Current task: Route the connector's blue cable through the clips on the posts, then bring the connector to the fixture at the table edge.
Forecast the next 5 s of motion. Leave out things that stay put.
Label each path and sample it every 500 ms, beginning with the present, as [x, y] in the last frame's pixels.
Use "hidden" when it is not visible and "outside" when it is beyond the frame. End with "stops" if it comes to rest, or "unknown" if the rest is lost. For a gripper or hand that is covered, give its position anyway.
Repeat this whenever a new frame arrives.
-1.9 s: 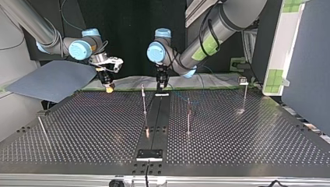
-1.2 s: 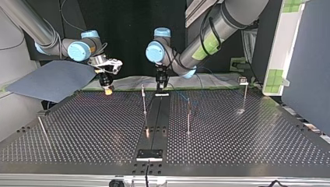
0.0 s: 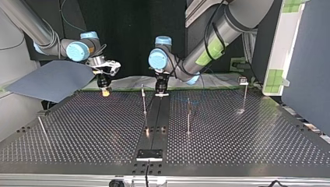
small cable connector: [107, 93] [106, 94] [104, 95] [104, 95] [103, 96] [103, 98] [103, 99] [104, 100] [106, 99] stops
robot's left gripper: [161, 96] [163, 97] [162, 102] [162, 104] [161, 104] [163, 104] [164, 105] [163, 106] [163, 104] [161, 100] [154, 96]
robot's right gripper: [107, 92] [106, 92] [105, 93] [104, 94] [104, 95] [105, 96] [103, 99] [105, 99] [106, 98] stops

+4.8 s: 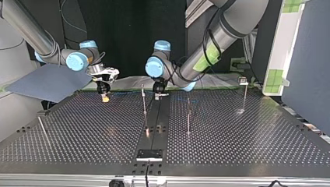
robot's left gripper: [158, 96] [151, 90] [149, 88] [147, 85] [147, 83] [147, 83] [146, 81] [149, 78] [158, 78] [163, 73] [169, 67]

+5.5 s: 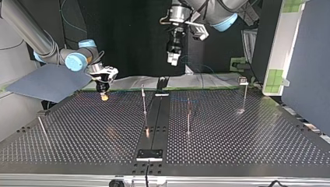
small cable connector: [106, 97] [107, 97] [105, 97] [90, 102] [75, 108] [60, 113] [44, 108] [28, 103] [38, 102] [46, 102] [46, 104]
thin blue cable: [180, 89] [180, 89] [179, 89] [174, 90] [168, 91] [163, 92] [156, 91] [149, 90] [153, 91] [156, 92] [156, 92]
robot's left gripper: [172, 63] [177, 54] [184, 43] [185, 43] [188, 44] [189, 45] [190, 46] [190, 45] [191, 46] stops
robot's right gripper: [106, 96] [107, 96] [105, 96] [97, 99] [83, 106] [62, 112] [41, 111] [30, 102] [42, 99] [49, 100] [44, 102]

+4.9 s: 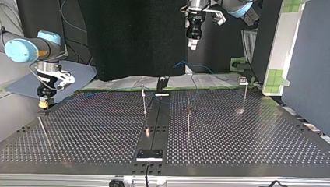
small cable connector: [45, 104] [47, 106] [48, 107] [50, 109] [49, 109] [44, 109] [43, 109] [43, 110] stops
robot's right gripper: [46, 103] [33, 102] [42, 106] [52, 107] [51, 108] [45, 107] [42, 107] [45, 109] stops

